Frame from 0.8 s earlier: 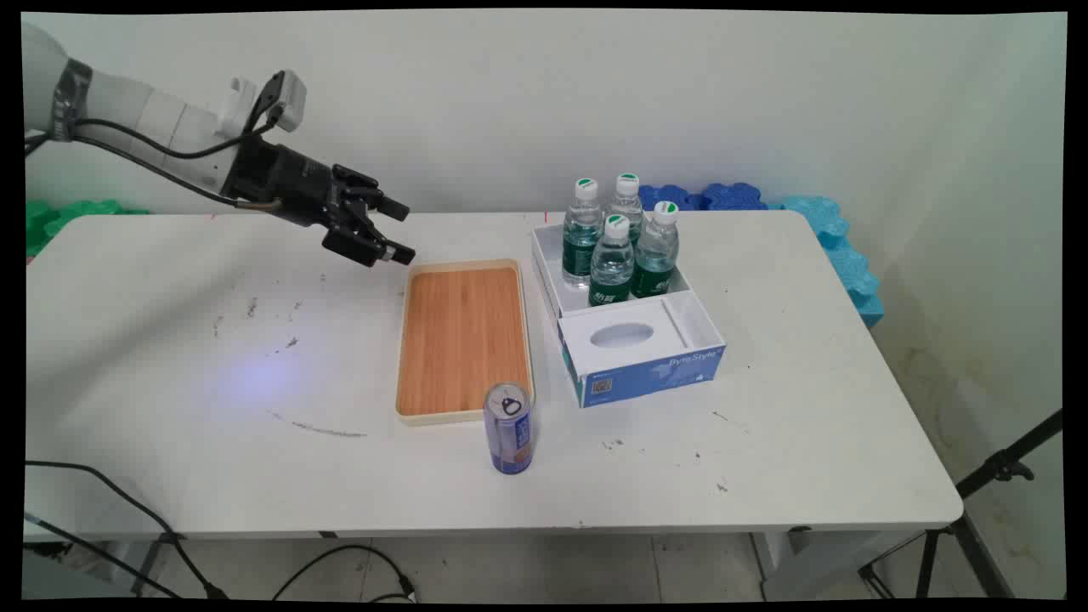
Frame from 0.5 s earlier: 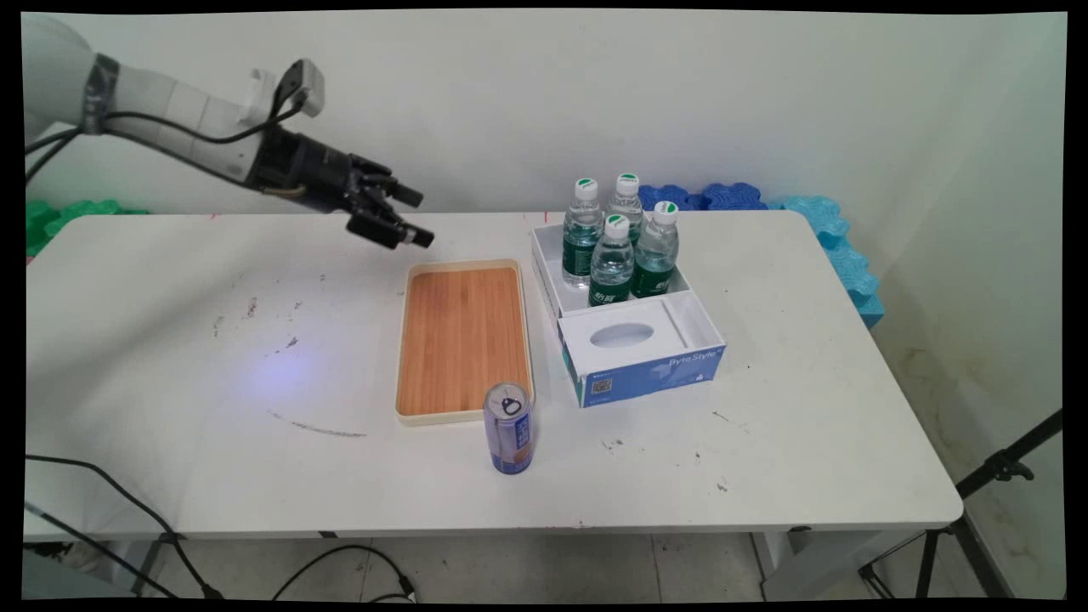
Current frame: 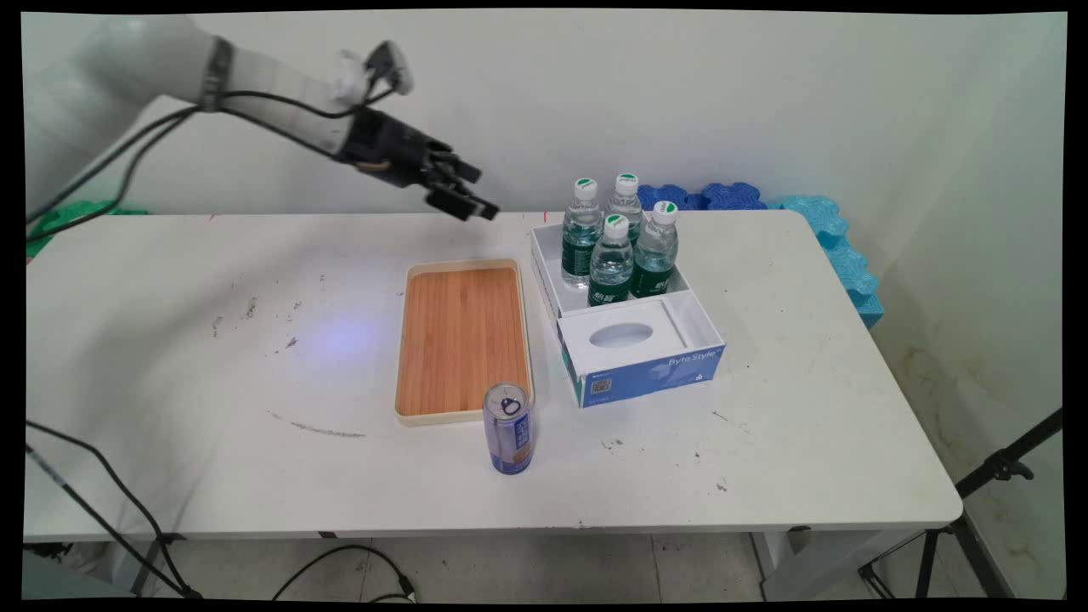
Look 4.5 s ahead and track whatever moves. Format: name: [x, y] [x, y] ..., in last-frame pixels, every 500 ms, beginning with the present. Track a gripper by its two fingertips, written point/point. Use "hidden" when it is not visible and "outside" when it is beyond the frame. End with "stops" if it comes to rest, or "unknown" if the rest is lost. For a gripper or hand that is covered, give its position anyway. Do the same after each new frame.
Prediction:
water bottle with green label: [581, 236] [581, 236] [581, 236] [583, 233] [580, 225] [558, 193] [533, 225] [508, 258] [490, 288] [494, 310]
black robot gripper: [493, 212]/[478, 175] [546, 224]/[530, 188] [574, 243]/[560, 207] [593, 245]/[582, 216] [590, 236]/[582, 211] [566, 203]/[561, 179] [538, 237]/[534, 209] [510, 272]/[506, 240] [489, 303]/[485, 265] [486, 324]/[482, 278]

